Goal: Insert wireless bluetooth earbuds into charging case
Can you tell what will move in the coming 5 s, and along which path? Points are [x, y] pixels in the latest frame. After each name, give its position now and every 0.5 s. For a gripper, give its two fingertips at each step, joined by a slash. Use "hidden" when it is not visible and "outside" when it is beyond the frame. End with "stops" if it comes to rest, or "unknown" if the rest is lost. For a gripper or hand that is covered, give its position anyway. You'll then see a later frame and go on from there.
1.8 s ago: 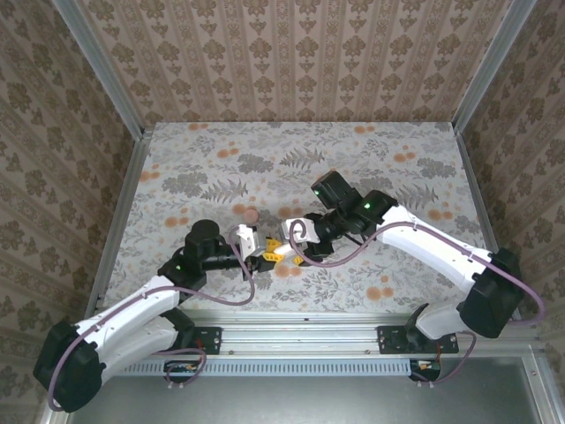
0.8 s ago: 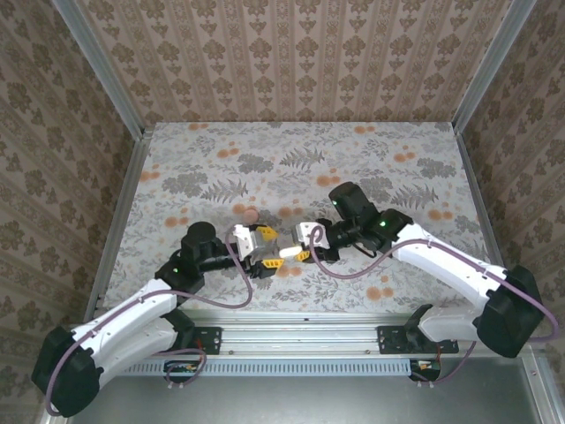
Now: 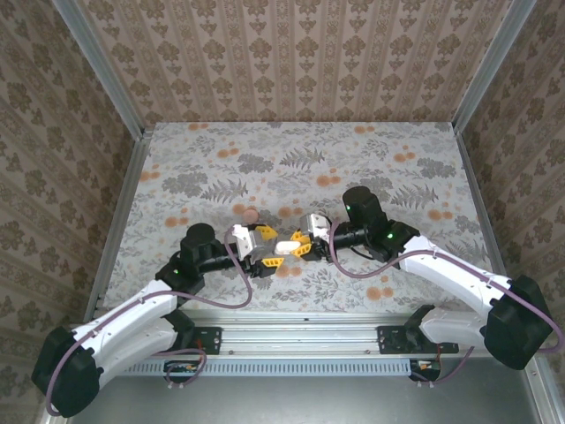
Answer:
robot's left gripper: [278, 235]/[284, 258] [278, 236]/[284, 257] [280, 238]/[285, 259] [279, 236]/[284, 256] [280, 239]/[283, 257] [281, 243]/[283, 256] [282, 246]/[283, 252] [282, 248]/[283, 252] [282, 246]/[283, 254] [282, 241]/[284, 256] [283, 246]/[284, 254]

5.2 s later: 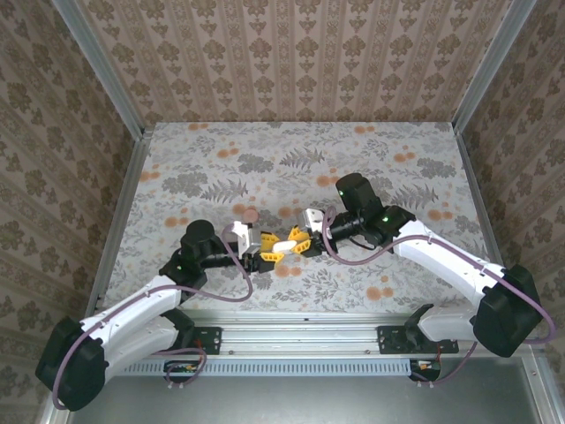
white charging case: [285, 246] [284, 248] [282, 246] [283, 245] [284, 245] [283, 242] [282, 239] [283, 239] [281, 235] [265, 224] [246, 212]
robot's left gripper: [283, 244]/[284, 255] [284, 245]/[285, 256] [284, 245]/[285, 255] [283, 243]/[285, 255] [283, 245]/[284, 251] [283, 246]/[284, 252] [281, 241]/[283, 247] [282, 244]/[283, 250] [281, 240]/[282, 246] [272, 231]/[274, 236] [248, 219]/[251, 221]
robot's right gripper: [291, 250]/[289, 242] [290, 251]/[287, 244] [289, 250]/[287, 242] [290, 247]/[288, 240] [291, 249]/[287, 235] [289, 247]/[286, 234] [289, 239]/[287, 226] [292, 225]/[292, 211] [297, 222]/[299, 208] [295, 206]/[301, 195] [291, 185]/[301, 178]

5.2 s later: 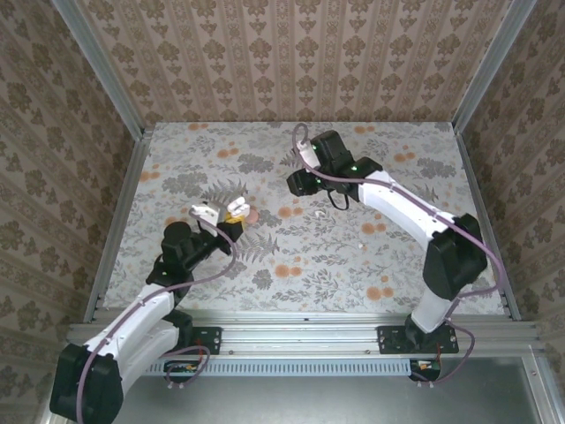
robot's right gripper: [290, 183]/[302, 178] [294, 190]/[307, 186] [307, 206]/[317, 196] [313, 215]/[321, 203] [315, 218]/[323, 207] [314, 225]/[322, 216] [315, 214]/[325, 204] [320, 203]/[332, 194] [318, 211]/[329, 203] [315, 216]/[325, 210] [314, 219]/[324, 213]

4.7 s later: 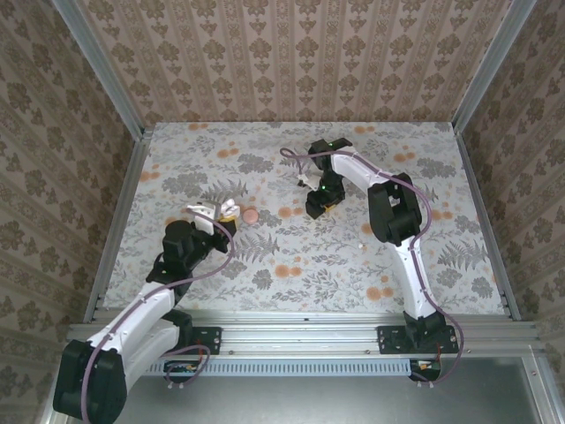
white wireless earbud: hidden hidden hidden hidden hidden [320, 213] [320, 213] [319, 215] [319, 216] [313, 218] [310, 221]
robot's right gripper: [313, 218]/[323, 212] [313, 222]/[322, 217] [309, 226]/[320, 224] [309, 207]/[324, 210] [312, 211]/[324, 217] [308, 206]/[320, 211] [312, 211]/[323, 216] [315, 216]/[322, 219] [316, 216]/[322, 219] [311, 216]/[317, 219] [305, 216]/[311, 218]

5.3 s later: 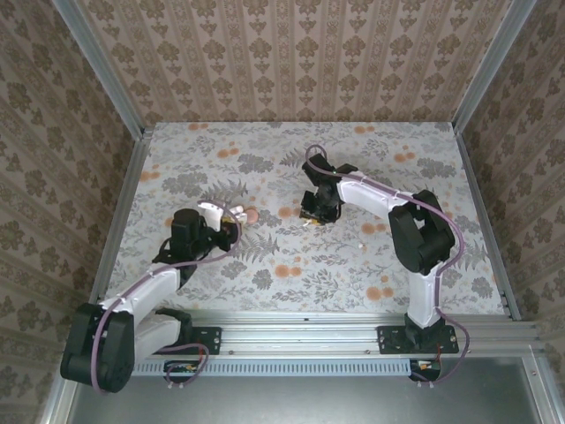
white charging case: [237, 215] [252, 219] [264, 222] [272, 226] [275, 229] [277, 234] [278, 232] stops
white wireless earbud: [308, 223] [303, 225] [297, 224] hidden [286, 223] [282, 227] [277, 228] stops
robot's left gripper: [238, 220]/[242, 222] [254, 224]/[258, 226] [264, 229]/[267, 231] [271, 231]/[273, 234] [277, 237]/[279, 241] [278, 238]/[280, 242] [278, 235]/[280, 240] stops
robot's right gripper: [304, 219]/[311, 221] [299, 221]/[305, 222] [290, 216]/[296, 216] [288, 216]/[293, 215] [284, 224]/[288, 220] [281, 226]/[286, 221] [277, 230]/[281, 225] [275, 230]/[279, 225] [272, 234]/[277, 227] [269, 237]/[278, 225] [272, 231]/[283, 218]

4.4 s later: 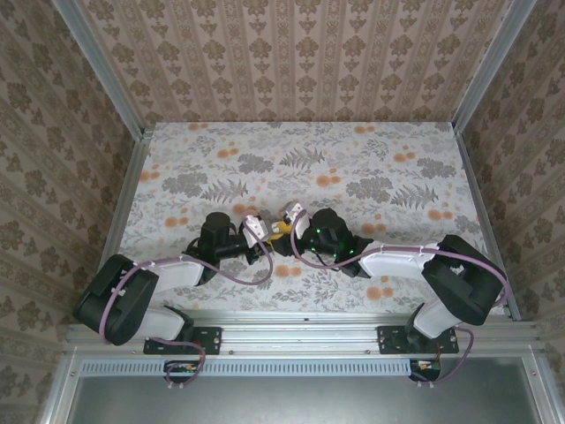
robot's right gripper: [269, 237]/[278, 226] [270, 231]/[281, 219] [281, 220]/[294, 209] [283, 230]/[299, 226] [278, 228]/[295, 225] [276, 227]/[292, 224] [278, 228]/[293, 224] [287, 226]/[301, 221] [285, 230]/[294, 224] [279, 231]/[285, 227] [276, 231]/[281, 228]

